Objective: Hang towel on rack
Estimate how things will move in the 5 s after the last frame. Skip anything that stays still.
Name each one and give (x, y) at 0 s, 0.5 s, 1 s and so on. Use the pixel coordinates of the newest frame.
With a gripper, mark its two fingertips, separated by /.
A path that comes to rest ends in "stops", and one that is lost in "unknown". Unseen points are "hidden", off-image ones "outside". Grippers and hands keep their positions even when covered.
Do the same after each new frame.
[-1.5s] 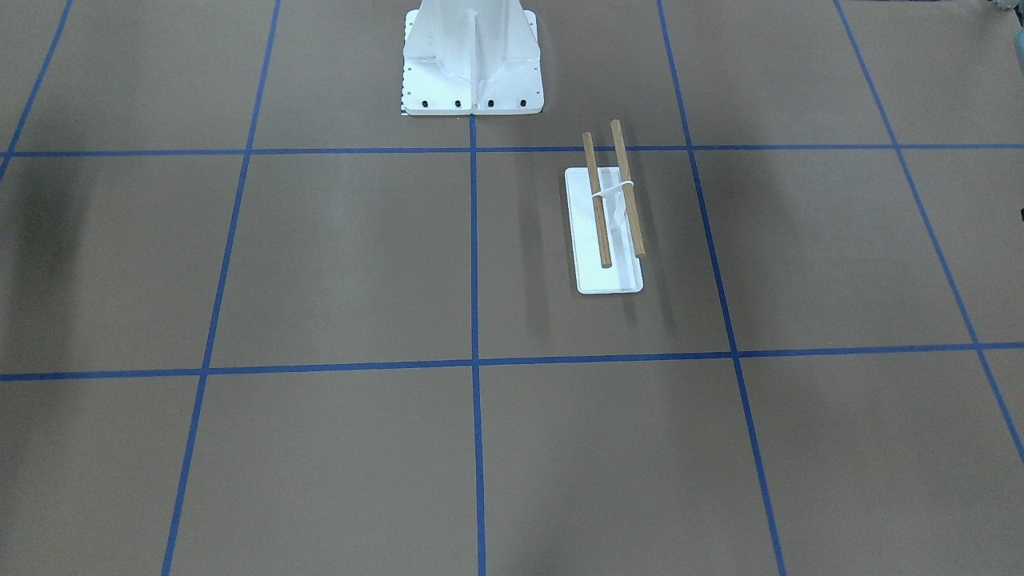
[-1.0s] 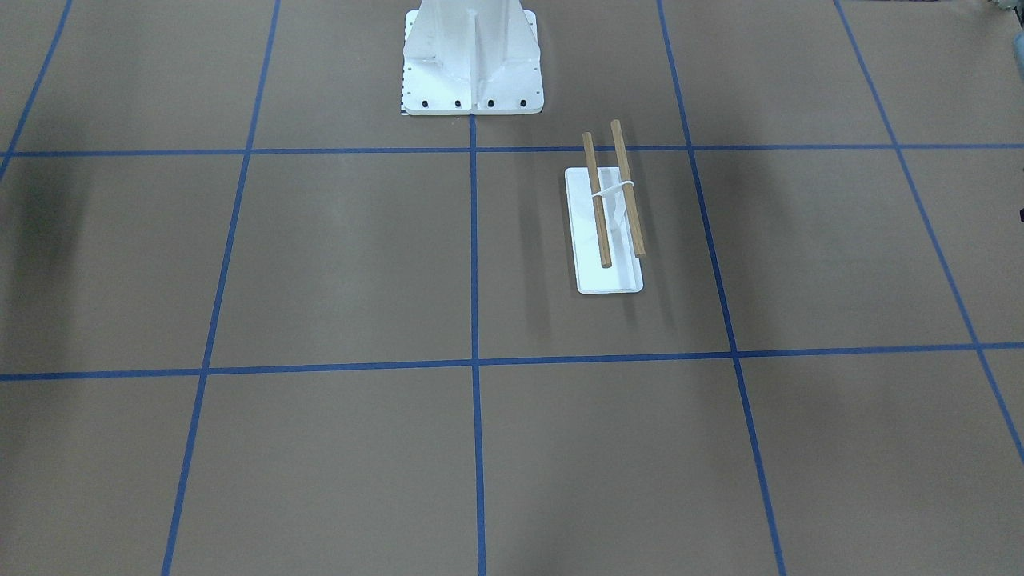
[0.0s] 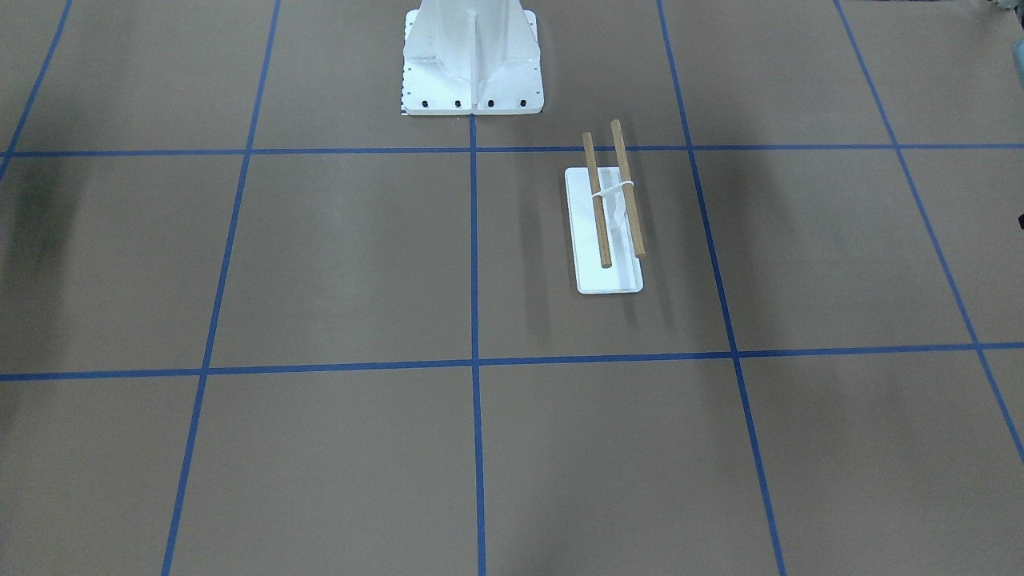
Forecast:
robot's left gripper: outside/(1012, 222) outside/(1013, 223) outside/(1014, 224) outside/(1014, 224) outside/(1013, 223) outside/(1013, 223) outside/(1013, 223) outside/(1013, 223) outside/(1014, 226) outside/(1010, 249) outside/(999, 250)
robot's right gripper: outside outside outside outside outside outside outside outside outside outside (69, 295)/(68, 294)

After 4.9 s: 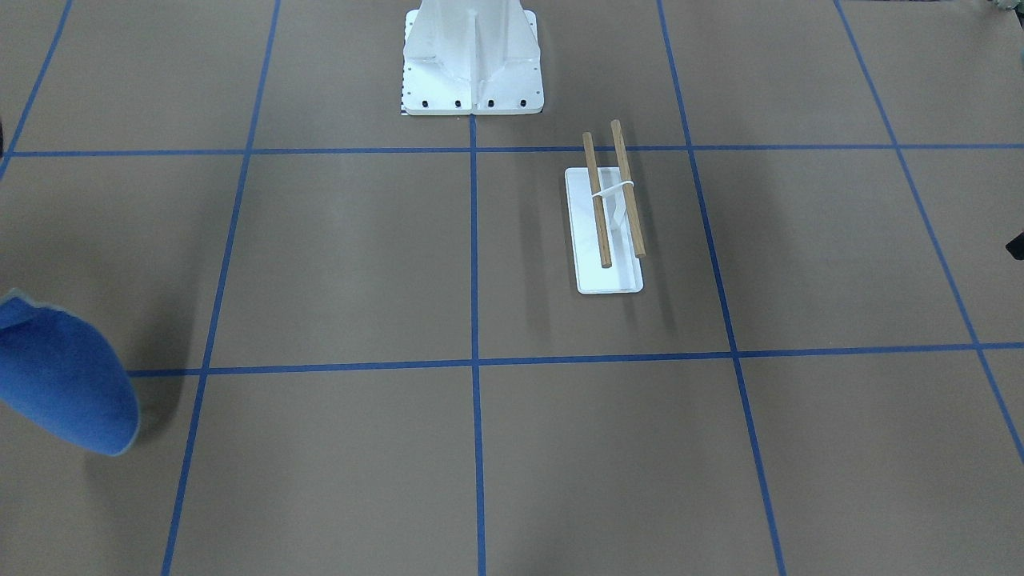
blue towel: (61, 376) (190, 337) (319, 299) (449, 260) (498, 250) (544, 241) (551, 233) (557, 224) (555, 224) (547, 230) (547, 236)
robot's left gripper: outside/(999, 250) (1021, 254)/(974, 244) (876, 247)/(837, 237) (785, 241)/(750, 236) (711, 211)/(686, 221) (662, 203)/(643, 226) (626, 202)/(609, 227) (612, 194)/(595, 219) (615, 186)/(610, 218) (625, 191)/(635, 229) (621, 186)/(637, 227)
robot's right gripper: (44, 303)/(43, 303) (238, 231)/(237, 231) (362, 189)/(361, 189) (464, 177)/(463, 177) (535, 164)/(534, 164) (582, 145)/(581, 146) (606, 119)/(605, 120) (616, 112)/(616, 113) (611, 139)/(611, 140) (587, 141)/(586, 141) (592, 143)/(591, 143)

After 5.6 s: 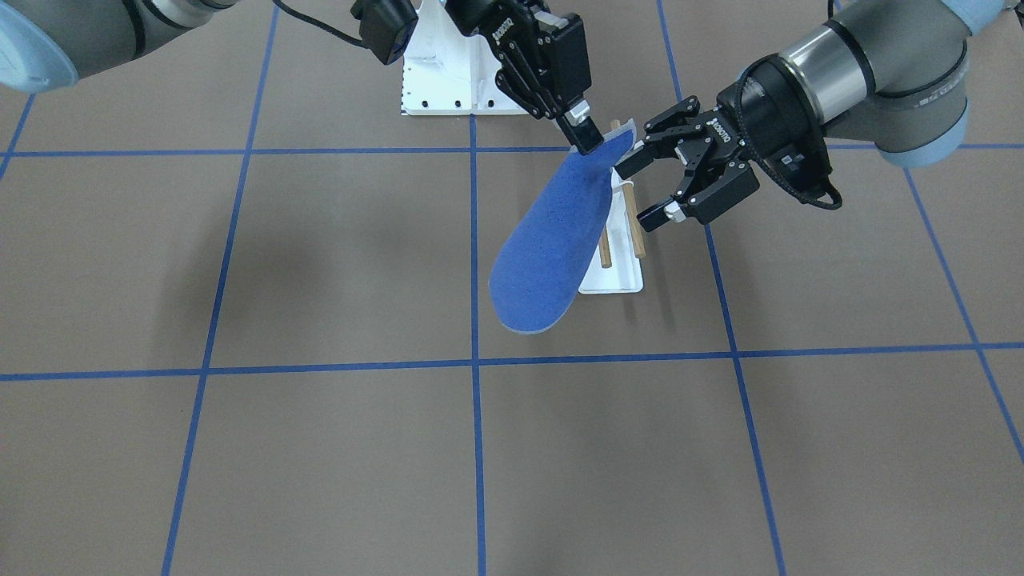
blue towel: (554, 245) (563, 241) (571, 234) (573, 220) (580, 218) (593, 229) (590, 210) (590, 193) (606, 191) stops
robot's left gripper: (614, 173)/(636, 220) (612, 171)/(634, 218) (611, 175)/(630, 218) (617, 201)/(619, 204) (619, 193)/(619, 193) (610, 181)/(610, 181) (578, 138)/(578, 138) (606, 143)/(606, 143) (633, 140)/(633, 140) (651, 139)/(651, 139) (666, 143)/(666, 143)
robot's right gripper: (593, 149)/(593, 150) (605, 149)/(604, 149) (612, 139)/(612, 140) (597, 139)/(596, 139) (589, 132)/(576, 140) (541, 98)/(510, 126) (482, 124)/(450, 148) (402, 190)/(369, 200) (372, 214)/(337, 220) (351, 237)/(314, 239) (336, 254)/(297, 253)

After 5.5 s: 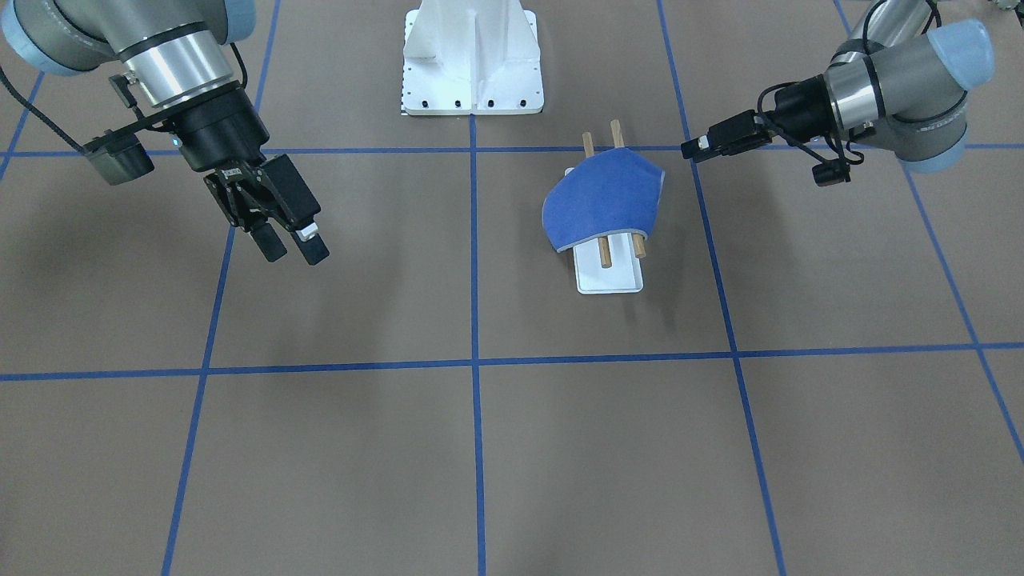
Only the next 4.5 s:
robot's left gripper: (684, 154)/(676, 150) (727, 167)/(716, 162) (855, 221)/(851, 207) (1021, 267)/(994, 253) outside outside outside outside/(1020, 206) stops
robot's right gripper: (321, 260)/(282, 258) (299, 263)/(261, 260) (211, 282)/(168, 277) (60, 300)/(9, 295) outside outside outside outside outside outside

